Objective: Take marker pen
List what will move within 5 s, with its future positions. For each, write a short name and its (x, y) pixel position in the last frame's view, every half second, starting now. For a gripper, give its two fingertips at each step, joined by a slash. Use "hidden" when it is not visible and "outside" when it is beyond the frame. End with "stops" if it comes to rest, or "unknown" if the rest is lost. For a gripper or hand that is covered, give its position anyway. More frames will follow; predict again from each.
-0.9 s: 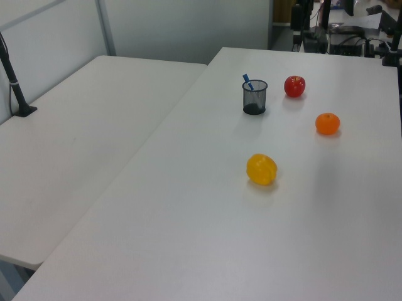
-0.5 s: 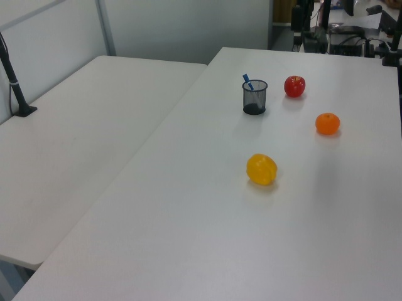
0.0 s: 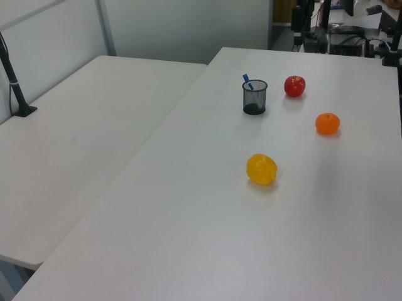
blue and white marker pen: (254, 92) (254, 92) (254, 92) (254, 92) (254, 92) (254, 92) (254, 92) (256, 91) (255, 87) (254, 65) (266, 70)
gripper: (306, 31)/(298, 44) (296, 31)/(286, 43) (273, 46)/(261, 57) (259, 57)/(246, 68) (254, 67)/(242, 77) (250, 74)/(245, 79) (248, 76)/(244, 79) (247, 76)/(245, 78) (247, 72)/(244, 74) (247, 45)/(244, 47) (254, 47)/(251, 49)

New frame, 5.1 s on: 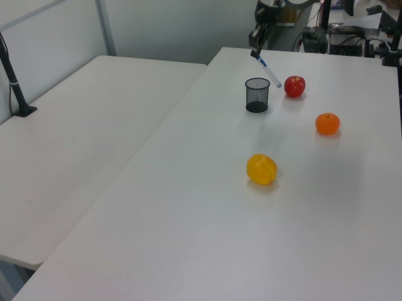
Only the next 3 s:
blue and white marker pen: (268, 71) (287, 102) (292, 125) (288, 141) (285, 150) stops
gripper: (257, 55)/(254, 57) (270, 90)/(268, 93) (274, 115)/(273, 118) (269, 132)/(268, 135) (271, 124)/(265, 137) (269, 100)/(262, 114) (297, 56)/(290, 69)

